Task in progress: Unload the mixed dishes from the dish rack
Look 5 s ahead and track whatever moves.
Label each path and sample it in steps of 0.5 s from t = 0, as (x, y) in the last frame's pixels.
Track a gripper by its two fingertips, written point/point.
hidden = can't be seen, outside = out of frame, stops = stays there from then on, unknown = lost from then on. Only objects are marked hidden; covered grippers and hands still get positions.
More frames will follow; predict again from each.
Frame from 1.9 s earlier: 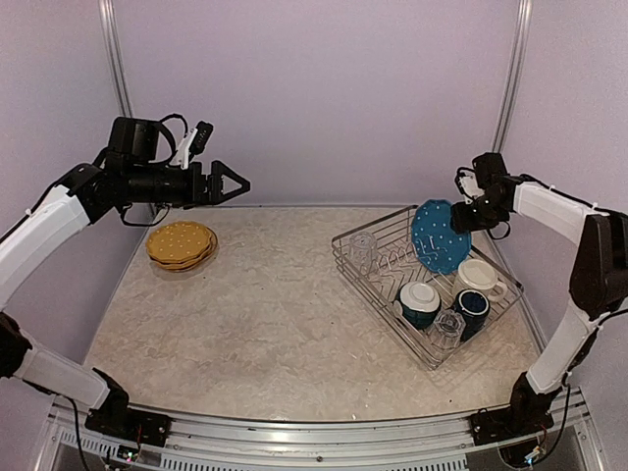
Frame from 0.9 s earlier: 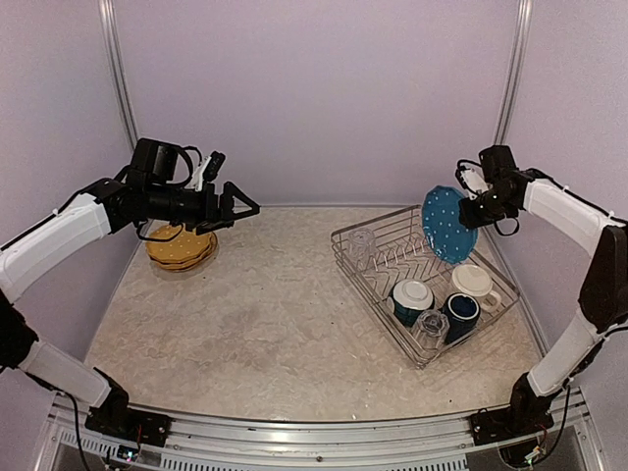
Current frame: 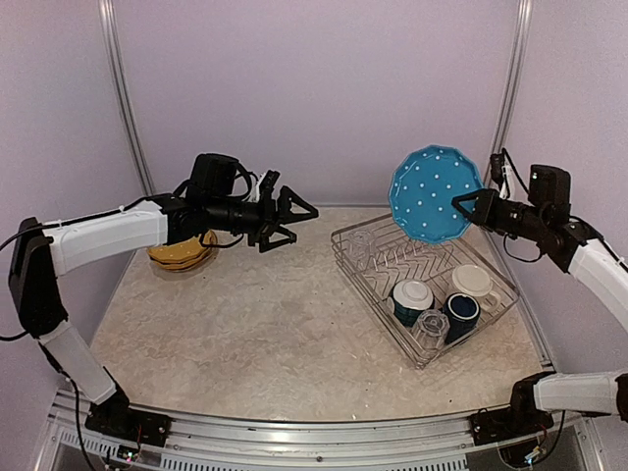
blue polka-dot plate: (436, 194) (405, 202) (399, 205) (371, 217) (246, 202) (166, 212) (176, 231) (176, 237) stops
robot's left gripper: (296, 237)/(317, 214) (346, 227)/(358, 204) (363, 221)/(368, 215) (348, 224)/(351, 220) (212, 212)/(216, 206) (147, 228)/(150, 222) (156, 241)/(159, 235) (150, 252)/(163, 230) (140, 236)/(161, 206) (212, 204)/(238, 186) (224, 213)/(249, 201)
robot's right gripper: (454, 201)/(458, 204) (423, 212)/(425, 216) (417, 215)/(418, 220) (414, 202)/(423, 221) (428, 193)/(448, 207) (444, 197)/(471, 208) (448, 199)/(476, 210) (447, 198)/(475, 210) (440, 199)/(469, 210) (418, 239)/(451, 241) (377, 247)/(410, 245)

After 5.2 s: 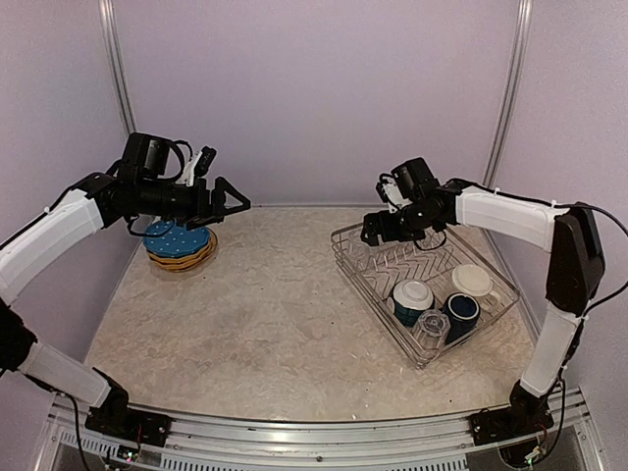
clear drinking glass: (361, 249) (361, 249) (362, 249) (377, 230) (380, 216) (369, 210) (347, 209) (341, 211) (294, 224) (195, 259) (151, 291)
robot's left gripper: (224, 216)/(249, 205) (225, 216)/(249, 206) (224, 215)/(249, 205) (224, 215)/(248, 203) (225, 215)/(247, 201) (273, 220)/(283, 193) (316, 212)/(320, 189) (336, 205)/(336, 195) (316, 206)/(316, 205) (192, 254)/(194, 253) (159, 290)/(160, 289)
robot's right gripper: (362, 238)/(395, 235) (347, 245)/(377, 239) (349, 245)/(372, 239) (364, 231)/(389, 226) (387, 224)/(411, 225) (381, 202)/(391, 210) (360, 202)/(360, 211) (360, 201)/(358, 209) (353, 217)/(361, 228) (366, 244)/(395, 245) (379, 250)/(411, 247)

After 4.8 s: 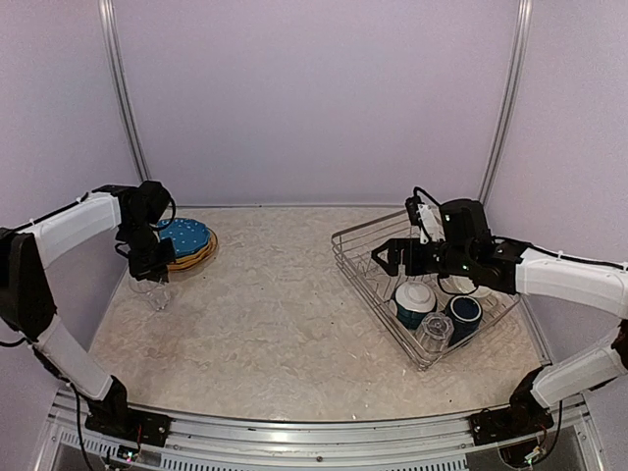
clear drinking glass: (434, 333) (434, 333) (434, 333) (434, 333) (434, 333) (434, 333) (434, 330) (438, 309) (429, 251) (369, 208) (339, 200)
robot's left gripper: (164, 281)/(166, 281) (158, 294)/(160, 293) (149, 298)/(169, 291) (145, 247)/(179, 230) (196, 206)/(230, 200) (198, 211)/(231, 205) (194, 210)/(225, 201) (195, 210)/(226, 200) (216, 209)/(243, 193) (273, 216)/(286, 189) (304, 203)/(306, 183)
robot's right gripper: (374, 254)/(405, 252) (389, 260)/(424, 252) (400, 297)/(433, 287) (407, 310)/(443, 304) (417, 323)/(454, 323) (417, 327)/(451, 327) (423, 332)/(448, 330) (435, 300)/(460, 299) (434, 247)/(457, 248) (370, 208)/(385, 211) (349, 202)/(353, 204)

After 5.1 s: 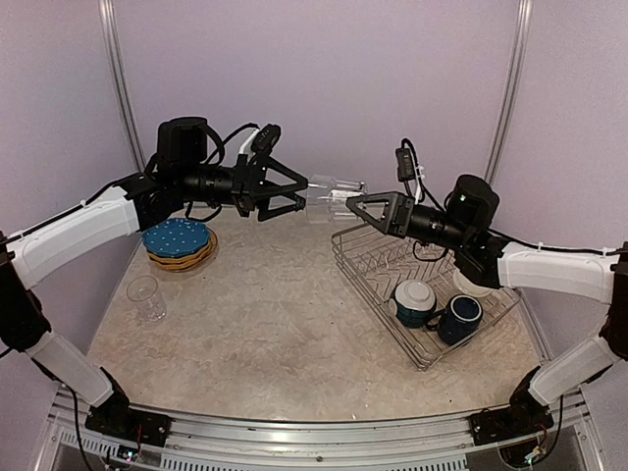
clear drinking glass: (336, 199) (329, 201) (291, 208) (219, 223) (141, 269) (134, 281) (138, 284) stops
robot's left gripper: (305, 202)/(306, 184) (305, 207)/(308, 193) (313, 199)/(313, 199) (229, 207)/(230, 206) (143, 261)/(145, 260) (144, 270)/(146, 270) (147, 277)/(151, 276) (137, 270)/(166, 262) (225, 207)/(259, 197) (256, 228)/(286, 227) (251, 219)/(280, 220)
robot's right gripper: (348, 202)/(351, 204) (346, 204)/(346, 204) (333, 211)/(330, 210) (342, 217)/(363, 220) (354, 232)/(380, 232) (363, 232)/(391, 234) (363, 232)/(391, 234) (376, 240)/(406, 241) (403, 283)/(441, 276) (443, 299)/(484, 296) (444, 314)/(483, 313)

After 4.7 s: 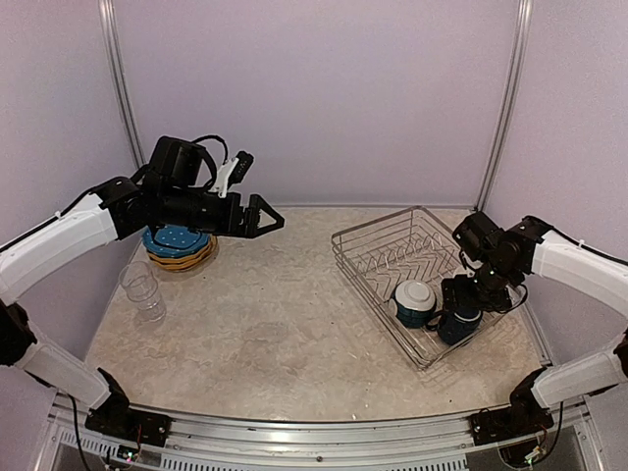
dark blue mug: (457, 320) (456, 319) (455, 319) (455, 319) (454, 319) (457, 313) (455, 272) (403, 228) (321, 220) (284, 230) (281, 233)
robot's left gripper: (253, 223)/(283, 223) (250, 218)/(279, 219) (244, 216)/(271, 212) (243, 216)/(268, 209) (243, 216)/(267, 209) (243, 217)/(268, 209) (242, 216)/(266, 207) (244, 214)/(256, 192) (266, 226)/(265, 197) (276, 229)/(274, 207) (277, 220)/(276, 218)
robot's right gripper: (444, 309)/(484, 308) (442, 313)/(479, 310) (441, 309)/(479, 308) (446, 298)/(484, 315) (442, 299)/(477, 320) (448, 300)/(479, 318) (448, 255)/(478, 274) (408, 208)/(428, 220) (314, 200)/(323, 209) (283, 213)/(288, 224) (282, 214)/(284, 225)

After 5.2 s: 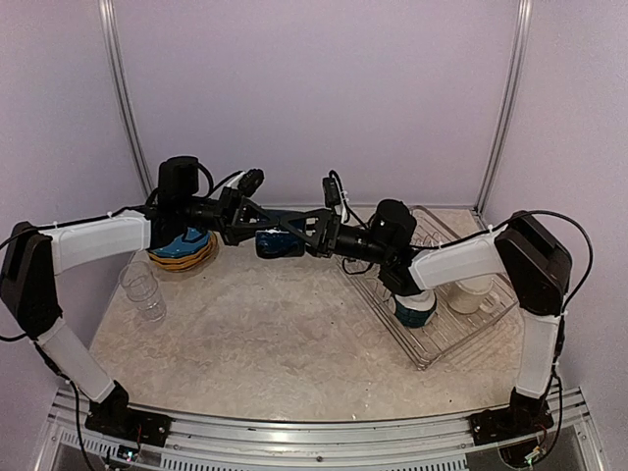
dark blue mug: (281, 234) (262, 239) (207, 283) (193, 295) stops
cream mug: (472, 288) (472, 288) (472, 288) (472, 288) (472, 288) (472, 288) (471, 288) (465, 290) (460, 290) stops
robot's left gripper: (277, 225)/(277, 223) (266, 227)/(267, 225) (221, 282)/(224, 282) (205, 295)/(210, 295) (195, 287)/(214, 287) (205, 210)/(240, 203) (214, 213)/(245, 209) (215, 213)/(244, 208) (214, 213)/(241, 205) stops
robot's right gripper: (284, 221)/(287, 231) (331, 216)/(346, 224) (375, 232)/(409, 229) (411, 254)/(449, 249) (433, 264)/(473, 259) (471, 269)/(505, 280) (463, 265)/(493, 279) (461, 273)/(489, 289) (448, 287)/(477, 302) (459, 302)/(473, 307) (457, 303)/(470, 306)

